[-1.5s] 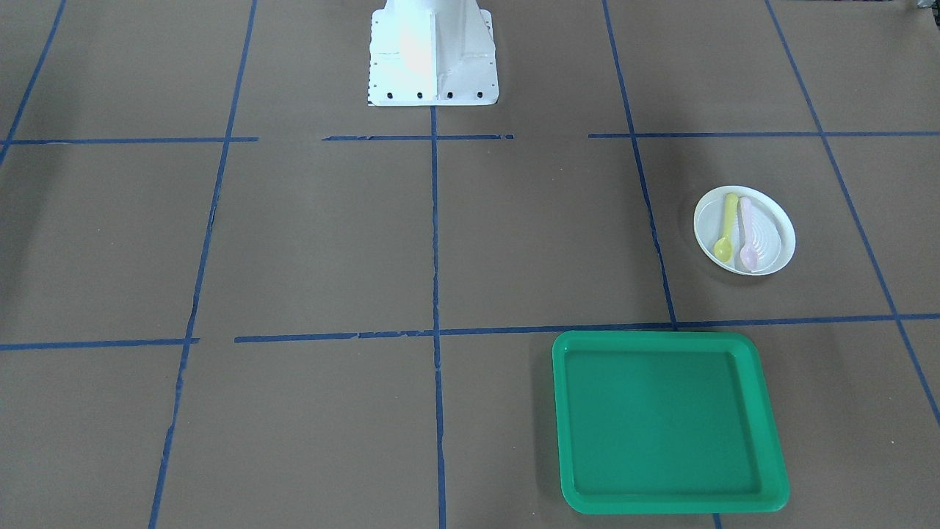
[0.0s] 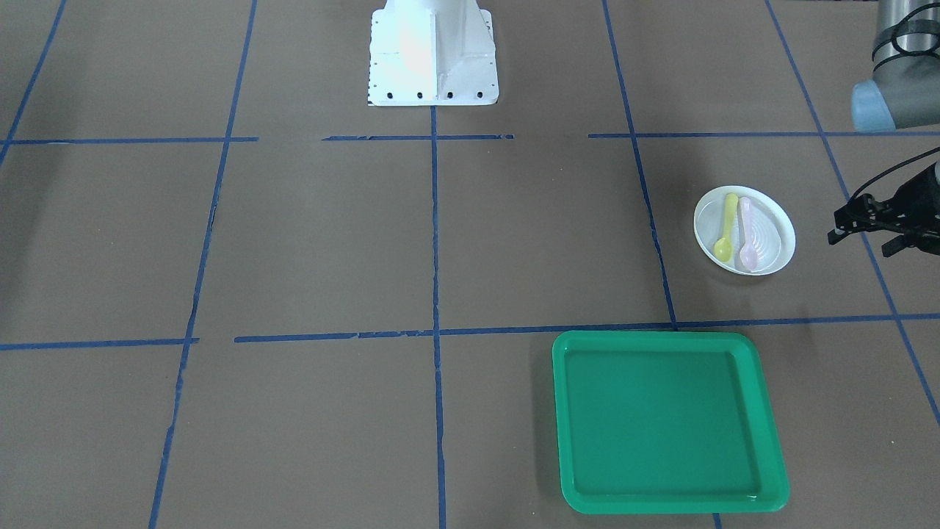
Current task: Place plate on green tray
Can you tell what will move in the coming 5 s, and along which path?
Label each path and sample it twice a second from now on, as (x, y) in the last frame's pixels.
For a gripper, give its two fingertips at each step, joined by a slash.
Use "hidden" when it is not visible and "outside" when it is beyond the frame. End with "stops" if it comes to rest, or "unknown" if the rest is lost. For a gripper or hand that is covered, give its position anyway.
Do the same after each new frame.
white plate: (745, 231) (745, 231) (745, 231) (740, 229) (717, 214) (691, 202) (669, 286) (669, 337) (672, 384) (674, 431) (674, 432)
yellow spoon: (727, 229) (727, 229) (727, 229) (722, 228) (699, 214) (672, 202) (651, 292) (653, 345) (657, 394) (661, 443) (661, 444)
pink spoon: (749, 237) (749, 237) (749, 237) (743, 235) (721, 220) (695, 207) (678, 289) (677, 340) (678, 386) (679, 433) (679, 433)
robot's left gripper: (880, 252)/(830, 240) (844, 266)/(798, 257) (816, 260)/(774, 249) (790, 249)/(769, 242) (759, 229)/(758, 229) (730, 216)/(729, 215) (712, 287)/(711, 286) (721, 361)/(720, 362) (728, 404)/(727, 405) (735, 398)/(712, 413) (779, 350)/(739, 357)

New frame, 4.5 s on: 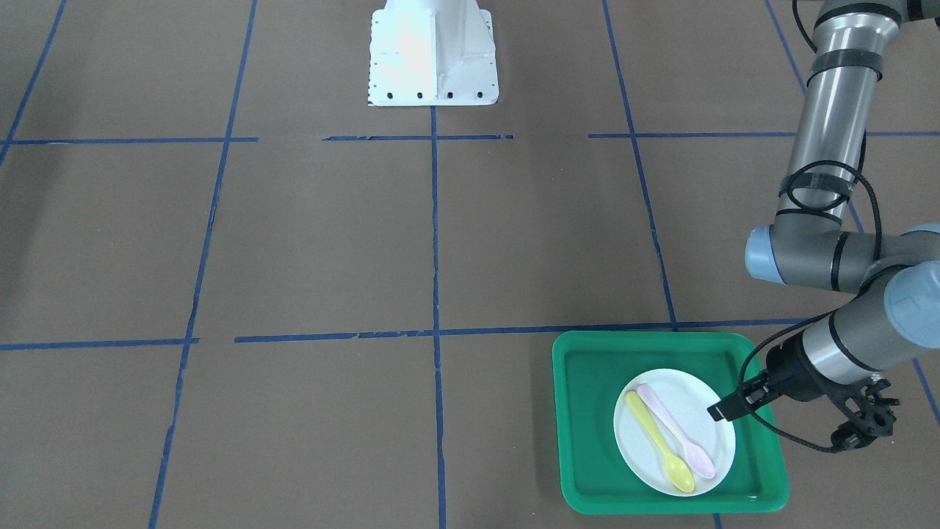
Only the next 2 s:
robot's left gripper: (735, 397)/(712, 412) (781, 349)/(740, 356) outside/(893, 318) outside outside

